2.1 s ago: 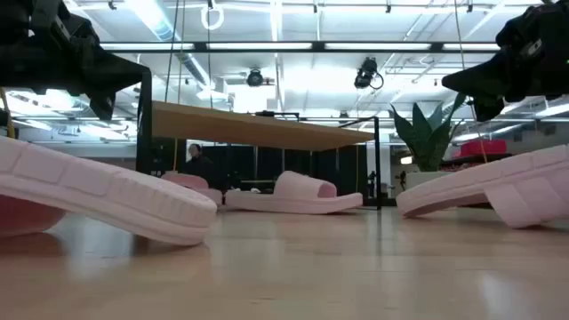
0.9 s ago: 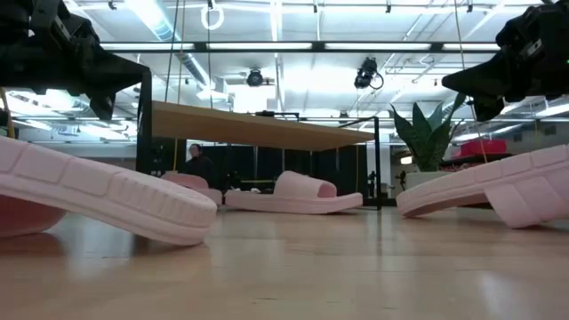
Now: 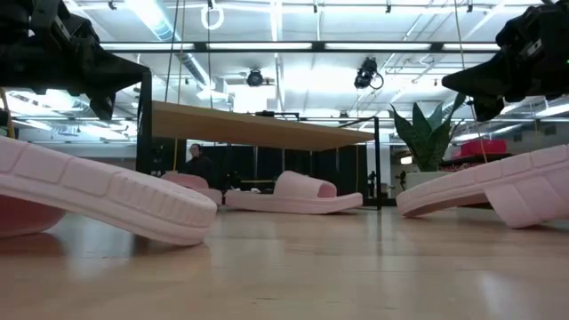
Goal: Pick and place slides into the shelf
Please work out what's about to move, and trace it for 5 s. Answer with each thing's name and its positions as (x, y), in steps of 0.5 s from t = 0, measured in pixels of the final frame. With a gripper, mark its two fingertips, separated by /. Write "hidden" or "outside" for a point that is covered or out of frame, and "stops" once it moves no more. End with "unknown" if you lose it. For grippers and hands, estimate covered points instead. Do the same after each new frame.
robot's left gripper: (150, 76)/(149, 74) (150, 76)/(149, 73) (150, 76)/(149, 73) (150, 75)/(149, 73) (150, 70)/(149, 67) (150, 70)/(149, 68) (152, 75)/(152, 71) (153, 70)/(151, 57) (151, 53)/(147, 33) (144, 10)/outside (164, 18)/outside
robot's right gripper: (442, 83)/(442, 84) (442, 83)/(442, 84) (442, 83)/(442, 84) (442, 83)/(442, 84) (442, 83)/(442, 84) (442, 82)/(441, 84) (444, 41)/(443, 43) outside/(427, 5) (531, 30)/(527, 41) outside outside

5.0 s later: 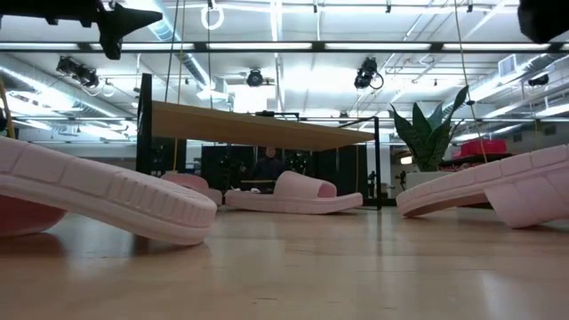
pink slide sandal: (507, 186) (507, 186) (507, 186) (507, 186) (507, 186) (507, 186) (497, 184) (483, 183) stops
robot's left gripper: (164, 18)/outside (169, 14)/outside (170, 15)/outside (170, 18)/outside (179, 34)/(178, 15) (182, 34)/(182, 15) (183, 34)/(182, 15) (183, 34)/(182, 15) (183, 33)/(182, 15) (183, 33)/(181, 16) (182, 40)/(180, 25)
robot's right gripper: outside outside outside outside outside outside outside outside/(550, 138) outside outside/(562, 102) outside

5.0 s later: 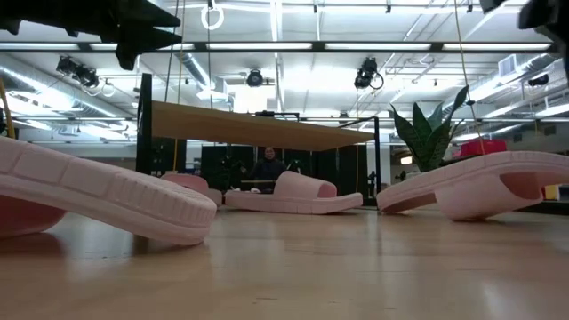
robot's left gripper: (182, 40)/(180, 25) (177, 61)/(176, 48) (171, 77)/(170, 66) (171, 79)/(169, 68) (165, 90)/(164, 80) (164, 92)/(163, 83) (164, 92)/(162, 83) (164, 92)/(162, 84) stops
robot's right gripper: outside outside (554, 69)/(544, 82) outside outside/(544, 167) (565, 199)/(535, 165) outside/(554, 159) (523, 144)/(514, 140) (543, 141)/(521, 123) outside/(538, 145) outside/(556, 170)

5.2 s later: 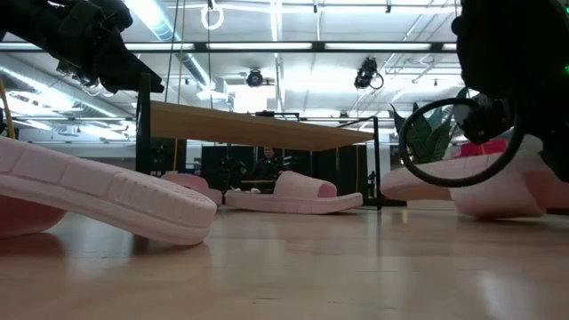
pink slide sandal: (486, 183) (478, 167) (487, 28) (413, 1) (358, 3) (308, 8) (262, 32) (224, 51) (215, 59) (208, 63) (197, 65)
robot's left gripper: (162, 95)/(160, 87) (162, 95)/(160, 87) (163, 94)/(161, 86) (173, 73)/(173, 59) outside outside outside outside stops
robot's right gripper: outside/(566, 177) outside outside outside outside (342, 1)/(345, 6) (280, 17)/(284, 22) (245, 22)/(249, 28) (234, 35)/(238, 41) (230, 30)/(233, 36) (210, 34)/(213, 39)

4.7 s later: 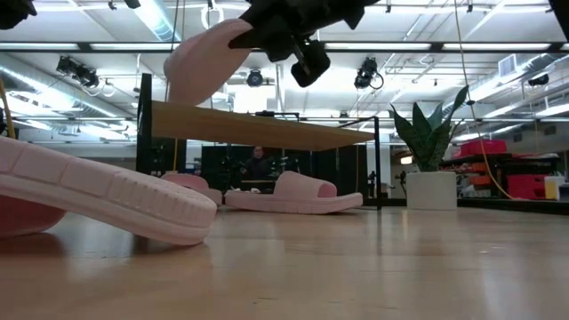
pink slide sandal: (205, 63) (191, 67) (187, 75) (195, 81) (198, 83) (197, 84) stops
robot's right gripper: (226, 34)/(229, 39) (212, 37)/(215, 42) (208, 58)/(212, 64) (212, 71)/(223, 86) (205, 62)/(226, 91) (202, 56)/(225, 89) (204, 55)/(228, 89) (222, 61)/(255, 101) (329, 36)/(359, 65) outside/(439, 26) outside/(466, 6)

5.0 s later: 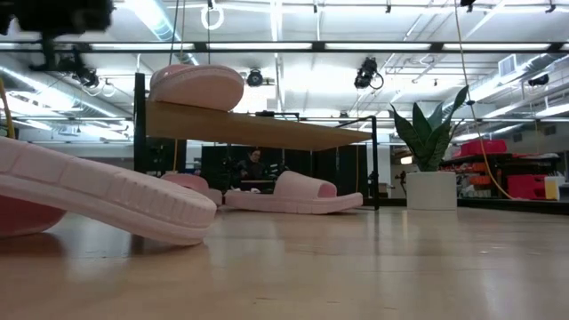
pink slide sandal: (84, 193) (84, 193) (84, 193) (84, 193) (84, 191) (80, 184) hidden hidden hidden (261, 4) (265, 9)
robot's right gripper: outside/(466, 6) outside outside outside outside outside outside outside outside outside outside

